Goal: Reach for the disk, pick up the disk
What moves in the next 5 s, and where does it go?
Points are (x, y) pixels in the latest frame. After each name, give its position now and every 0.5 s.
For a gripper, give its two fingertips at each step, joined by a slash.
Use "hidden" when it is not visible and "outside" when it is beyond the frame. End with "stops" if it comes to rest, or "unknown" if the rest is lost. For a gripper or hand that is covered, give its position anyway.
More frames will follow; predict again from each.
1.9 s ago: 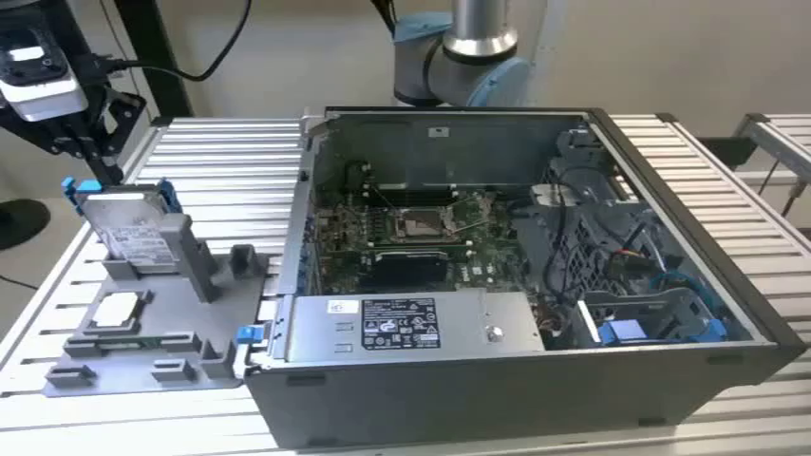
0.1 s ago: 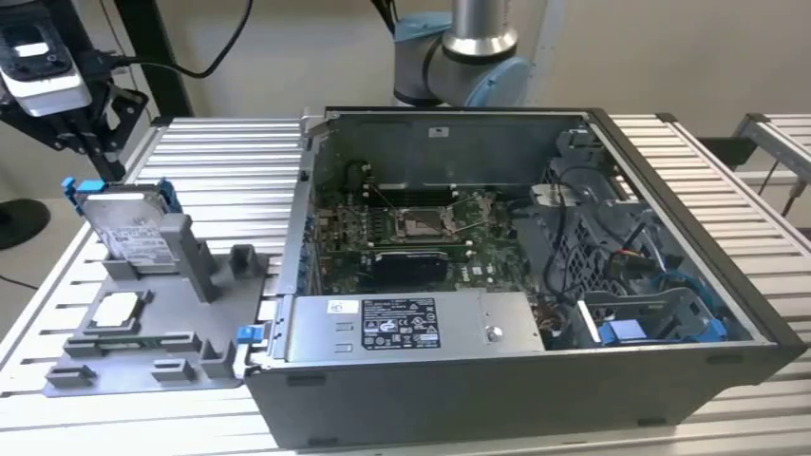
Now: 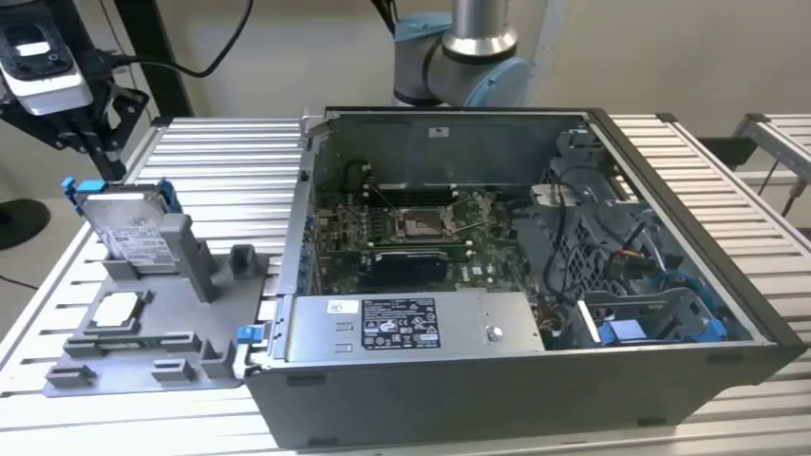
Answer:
gripper: (121, 178)/(121, 178) (121, 172)/(121, 172) (107, 168)/(107, 168) (93, 166)/(93, 166) (83, 165)/(83, 165) stops

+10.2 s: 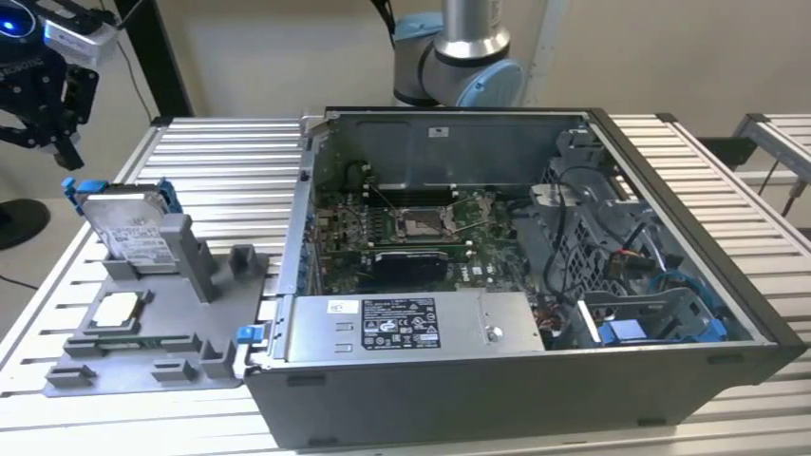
gripper: (75, 167)/(75, 167) (74, 167)/(74, 167) (74, 167)/(74, 167) (74, 168)/(74, 168) (77, 168)/(77, 168) (80, 169)/(80, 169) (80, 171)/(80, 171) (84, 172)/(84, 172) (88, 172)/(88, 172) (101, 139)/(62, 190) (101, 139)/(62, 190)

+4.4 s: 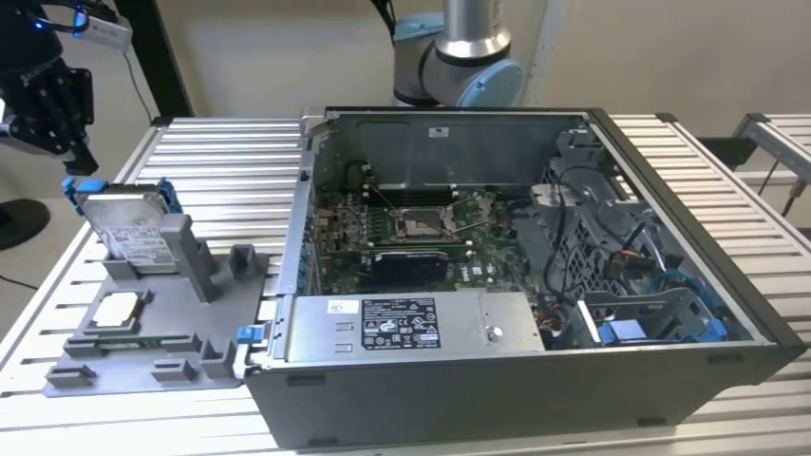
gripper: (101, 139)/(62, 190) (101, 139)/(62, 190) (101, 139)/(62, 190) (101, 139)/(62, 190) (101, 140)/(62, 190) (105, 145)/(66, 196) (108, 152)/(71, 202) (111, 158)/(75, 209) (114, 164)/(79, 215) (117, 170)/(83, 221) (120, 176)/(87, 227)

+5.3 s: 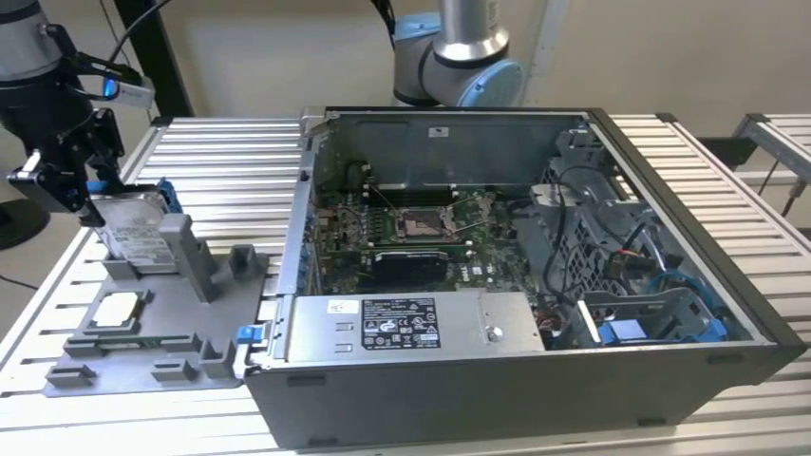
gripper: (122, 180)/(88, 230) (124, 186)/(91, 236) (126, 191)/(94, 242) (129, 197)/(97, 247) (131, 201)/(100, 251) (126, 218)/(112, 241) (121, 232)/(121, 232) stops

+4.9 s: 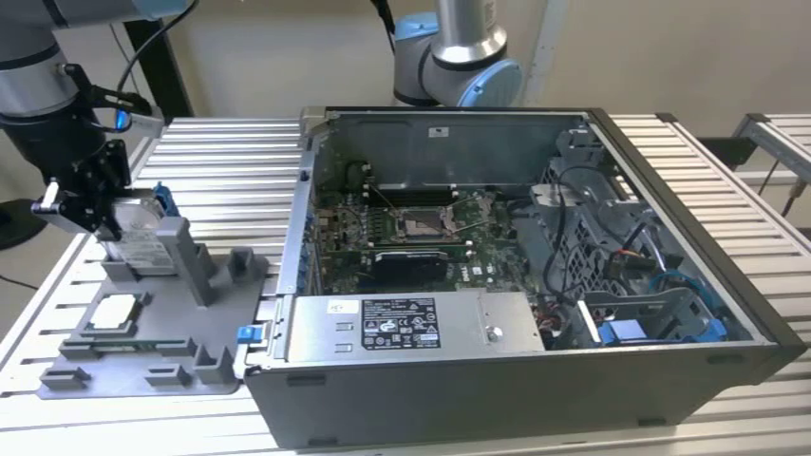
hard disk in blue caddy: (129, 229) (129, 229) (129, 229) (129, 229) (129, 228) (127, 225) (125, 221) (123, 217) (121, 214) (120, 210) (118, 207)
gripper: (121, 232)/(121, 232) (121, 232)/(121, 232) (121, 232)/(121, 232) (121, 232)/(121, 232) (120, 231)/(120, 231) (118, 228)/(118, 228) (116, 224)/(116, 224) (114, 220)/(114, 220) (111, 217)/(111, 217) (109, 213)/(109, 213) (107, 210)/(107, 210)

